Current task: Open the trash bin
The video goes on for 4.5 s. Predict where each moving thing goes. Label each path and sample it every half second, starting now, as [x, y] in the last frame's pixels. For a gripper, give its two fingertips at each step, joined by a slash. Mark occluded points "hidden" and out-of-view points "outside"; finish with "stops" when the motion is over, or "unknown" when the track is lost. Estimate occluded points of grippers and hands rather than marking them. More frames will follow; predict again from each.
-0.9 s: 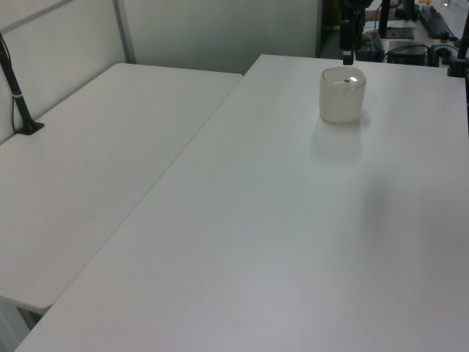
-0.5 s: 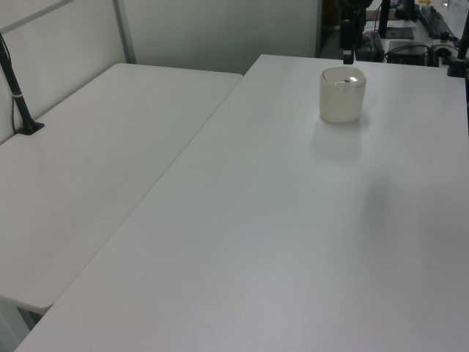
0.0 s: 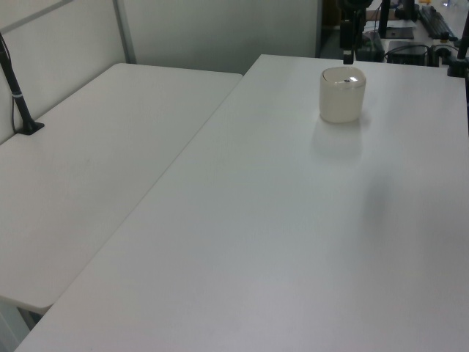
small cream trash bin: [342, 95] [342, 95] [342, 95] [342, 95] [342, 95] [342, 95] [342, 95] [342, 95] [341, 87] [341, 84]
gripper: [357, 50]/[348, 65] [356, 54]/[349, 66] [353, 61]/[352, 64] [352, 60]/[352, 60] [350, 53]/[350, 53] [347, 61]/[347, 61] [348, 76]/[348, 76] [347, 78]/[347, 78] [340, 62]/[339, 62] [342, 59]/[340, 61]

